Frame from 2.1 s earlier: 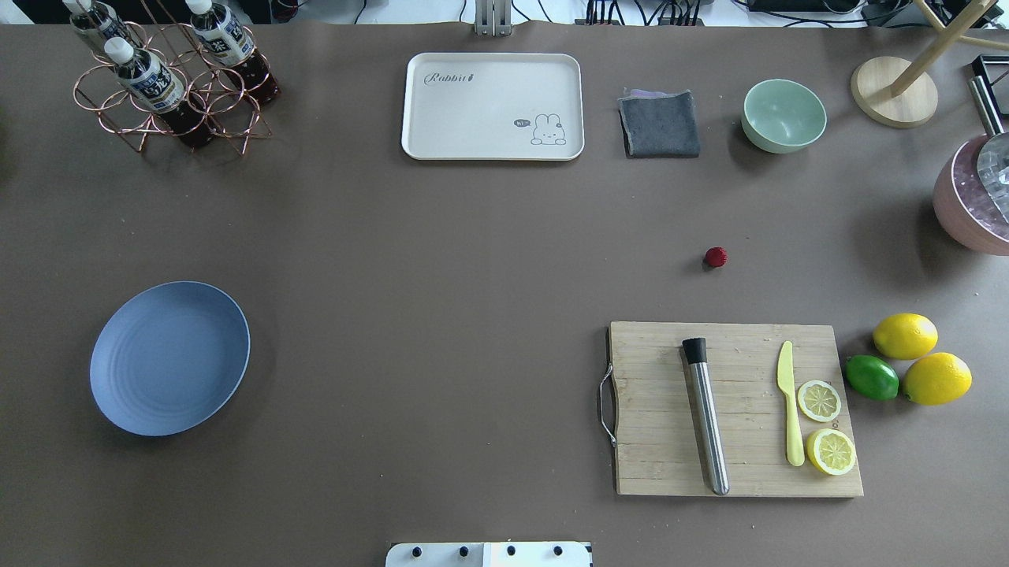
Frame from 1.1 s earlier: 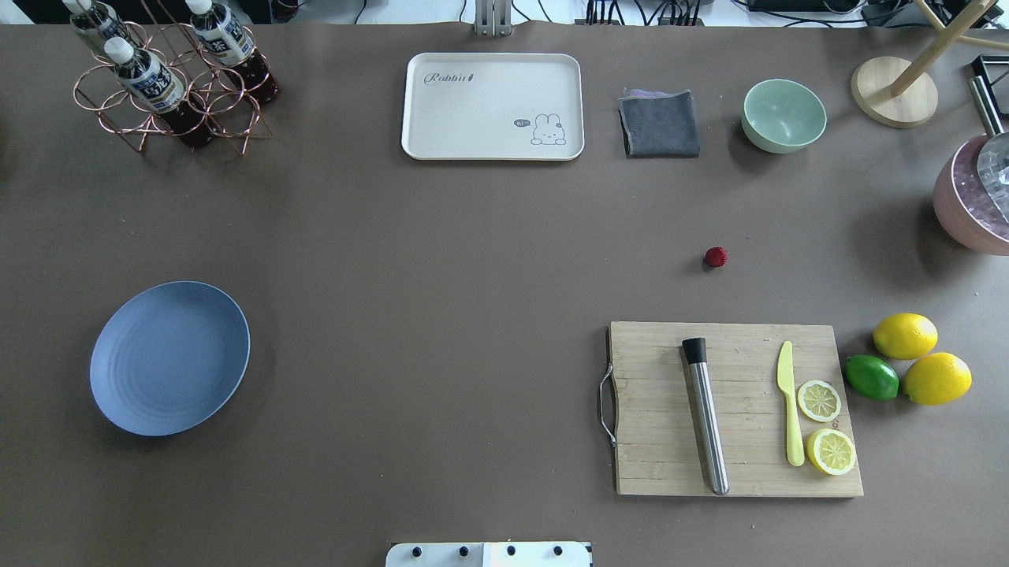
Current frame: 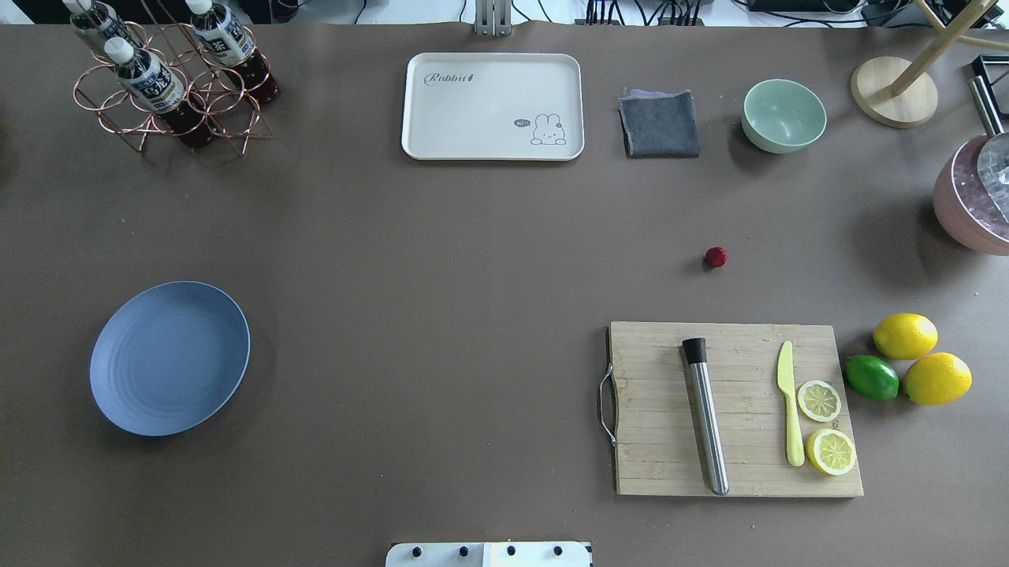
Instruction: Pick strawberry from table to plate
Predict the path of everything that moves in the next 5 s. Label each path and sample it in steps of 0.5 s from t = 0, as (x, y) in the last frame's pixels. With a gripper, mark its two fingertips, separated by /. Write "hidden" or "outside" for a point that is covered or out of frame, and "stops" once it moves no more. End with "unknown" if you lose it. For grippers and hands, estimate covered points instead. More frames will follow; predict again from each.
blue round plate: (170, 358) (170, 358) (170, 358) (171, 358) (172, 359) (194, 352) (326, 294) (437, 279) (489, 295) (498, 300) (498, 303)
robot's left gripper: outside outside outside/(5, 286) (58, 311)/(99, 321) (98, 328)/(131, 338) (127, 338)/(129, 338) (238, 298)/(240, 297) (370, 298)/(372, 297) (413, 319)/(415, 318) (422, 325)/(424, 324) (422, 326)/(424, 325)
robot's right gripper: outside outside (996, 215)/outside (986, 214)/outside (985, 217)/outside (983, 214)/outside (930, 194)/(986, 187) (803, 203)/(856, 199) (718, 228)/(766, 224) (700, 253)/(744, 246) (704, 258)/(735, 253)

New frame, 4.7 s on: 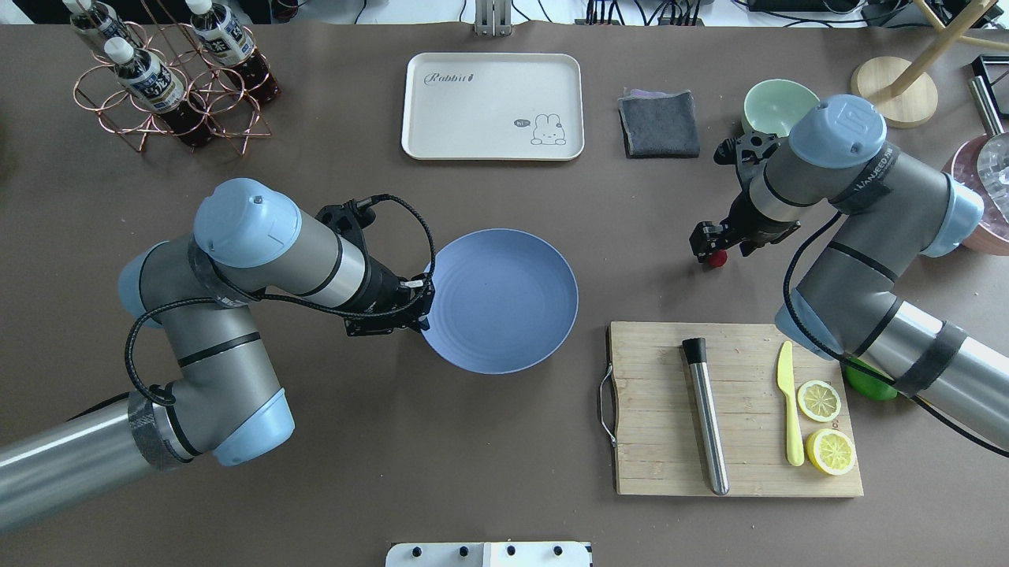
blue round plate: (498, 301) (498, 305) (498, 313) (497, 321) stops
small red strawberry: (716, 257) (714, 251) (699, 233) (671, 215) (612, 254) (553, 293) (511, 323) stops
robot's left gripper: (422, 325)/(424, 324) (422, 327)/(424, 326) (425, 337)/(427, 336) (416, 343)/(431, 337) (380, 316)/(427, 296) (330, 273)/(382, 254) (314, 264)/(367, 246) (312, 265)/(365, 247) (301, 256)/(355, 241) (199, 240)/(257, 239) (25, 228)/(81, 236)
robot's right gripper: (701, 256)/(741, 250) (709, 257)/(726, 254) (696, 229)/(713, 227) (648, 208)/(666, 207) (570, 247)/(589, 248) (515, 301)/(534, 302) (501, 323)/(520, 323) (495, 327)/(523, 327) (506, 284)/(564, 285) (645, 210)/(700, 208) (840, 199)/(893, 188)

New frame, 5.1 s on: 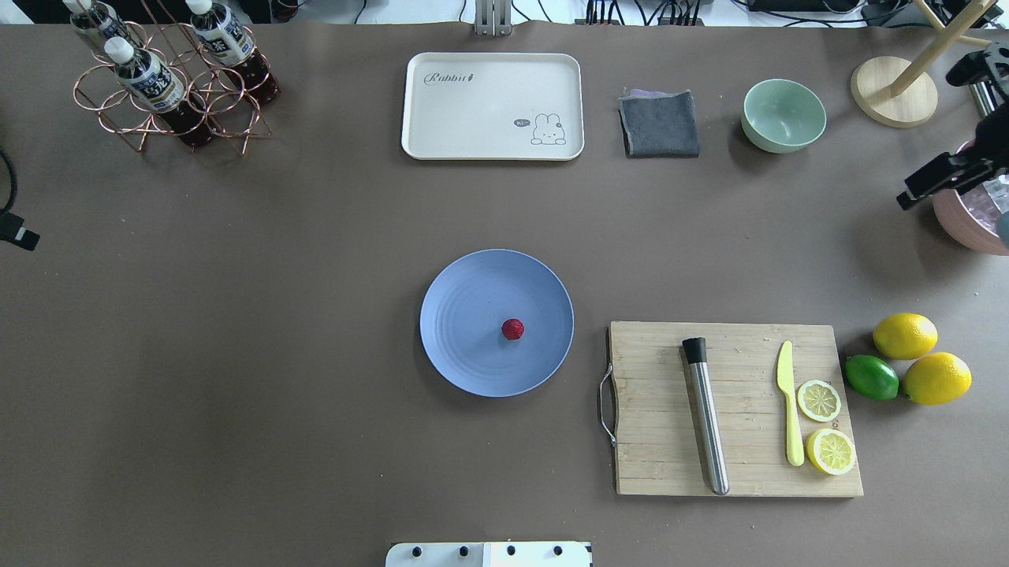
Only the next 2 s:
robot's left gripper: outside/(39, 242) outside outside outside outside
robot's right gripper: (899, 203)/(951, 189) outside outside outside outside

